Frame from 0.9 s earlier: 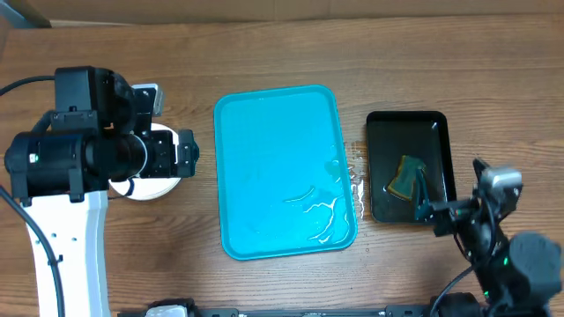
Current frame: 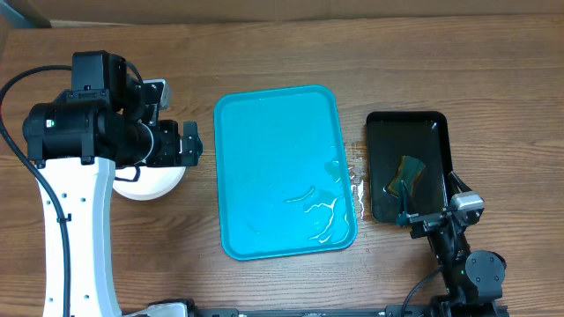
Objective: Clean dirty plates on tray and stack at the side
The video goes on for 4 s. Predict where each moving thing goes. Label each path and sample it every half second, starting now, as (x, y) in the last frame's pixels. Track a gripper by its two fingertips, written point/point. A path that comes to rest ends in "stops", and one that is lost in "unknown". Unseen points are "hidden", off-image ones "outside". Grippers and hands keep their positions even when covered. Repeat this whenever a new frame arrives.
robot's left gripper: (152, 154)/(202, 150) (152, 154)/(202, 150) (138, 132)/(194, 131) (145, 156)/(199, 159) (169, 175)/(218, 185) (170, 184)/(215, 187) stops

